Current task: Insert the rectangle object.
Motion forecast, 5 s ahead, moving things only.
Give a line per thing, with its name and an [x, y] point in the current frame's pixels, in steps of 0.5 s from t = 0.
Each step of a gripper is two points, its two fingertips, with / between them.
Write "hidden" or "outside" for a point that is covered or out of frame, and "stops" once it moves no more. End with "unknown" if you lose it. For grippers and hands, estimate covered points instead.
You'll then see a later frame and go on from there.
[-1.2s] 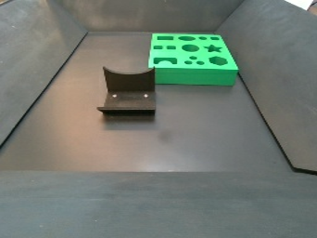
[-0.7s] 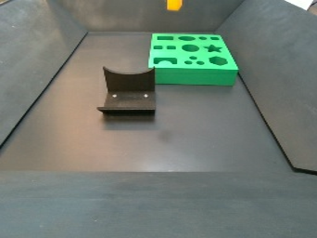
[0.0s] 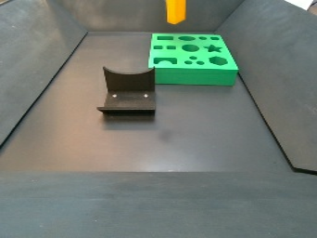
yellow rectangular peg: [176, 10] [176, 11] [172, 12] [168, 13] [164, 15] [165, 17] [166, 18] [166, 18] [165, 18] [164, 19] [162, 18]

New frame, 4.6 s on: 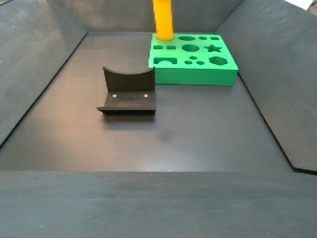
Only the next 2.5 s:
robot gripper: outside outside outside outside [157, 5]/[158, 1] [163, 11]/[162, 6]

